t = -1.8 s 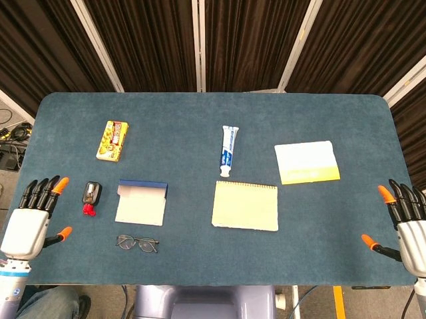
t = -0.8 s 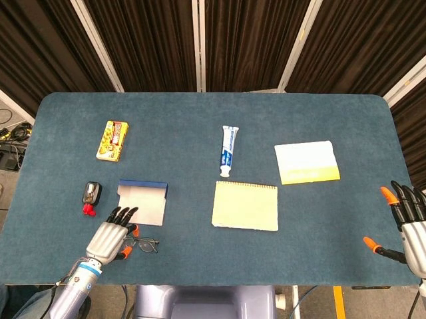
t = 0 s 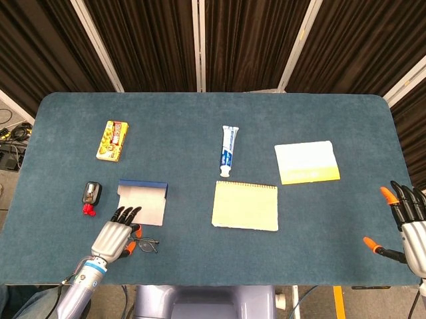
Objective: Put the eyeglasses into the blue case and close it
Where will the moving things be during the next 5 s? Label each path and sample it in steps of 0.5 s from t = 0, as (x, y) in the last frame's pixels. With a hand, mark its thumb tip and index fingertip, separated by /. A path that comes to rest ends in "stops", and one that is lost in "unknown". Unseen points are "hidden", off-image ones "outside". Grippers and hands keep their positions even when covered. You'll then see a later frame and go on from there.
eyeglasses: (137, 243) (137, 244) (137, 244) (136, 228) (138, 199) (138, 192) (138, 195) (142, 200) (142, 200) (142, 200) (142, 194)
left robot hand: (134, 243)/(139, 237) (136, 243)/(140, 239) (137, 241)/(138, 240) (135, 228)/(136, 226) (135, 202)/(136, 201) (136, 194)/(137, 193) (136, 197)/(137, 195) (138, 205)/(142, 161) (138, 206)/(143, 162) (144, 206)/(153, 163) (147, 198)/(154, 156)

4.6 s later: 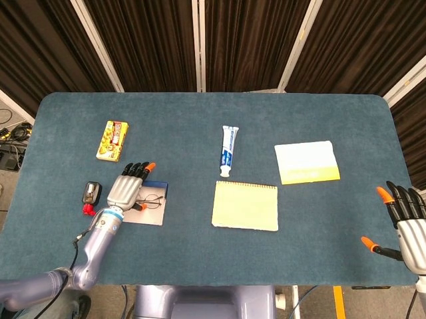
eyeglasses: (142, 200) (142, 193) (142, 191) (142, 191) (142, 191) (142, 191) (142, 191) (142, 190) (143, 186) (145, 182) (145, 179)
blue glasses case: (142, 202) (142, 202) (142, 202) (142, 202) (142, 202) (142, 202) (142, 202) (142, 200) (143, 196) (144, 188) (146, 182)
left robot hand: (146, 205)/(155, 163) (147, 196)/(153, 155) (139, 197)/(147, 154) (132, 210)/(141, 179) (133, 222)/(141, 204) (136, 224)/(143, 209) (138, 224)/(144, 209) (138, 223)/(143, 208) (137, 216)/(143, 206) (138, 204)/(143, 197) (139, 193)/(144, 187)

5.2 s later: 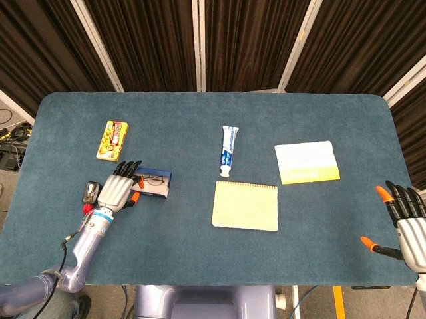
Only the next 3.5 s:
eyeglasses: (145, 179) (146, 187) (140, 205) hidden hidden hidden hidden hidden
blue glasses case: (146, 182) (147, 187) (140, 205) (142, 211) stops
left robot hand: (138, 193)/(142, 187) (136, 197)/(138, 197) (123, 213)/(126, 211) (131, 210)/(133, 208) (133, 213)/(143, 180) (132, 225)/(149, 186) (137, 223)/(151, 199) (136, 221)/(146, 203)

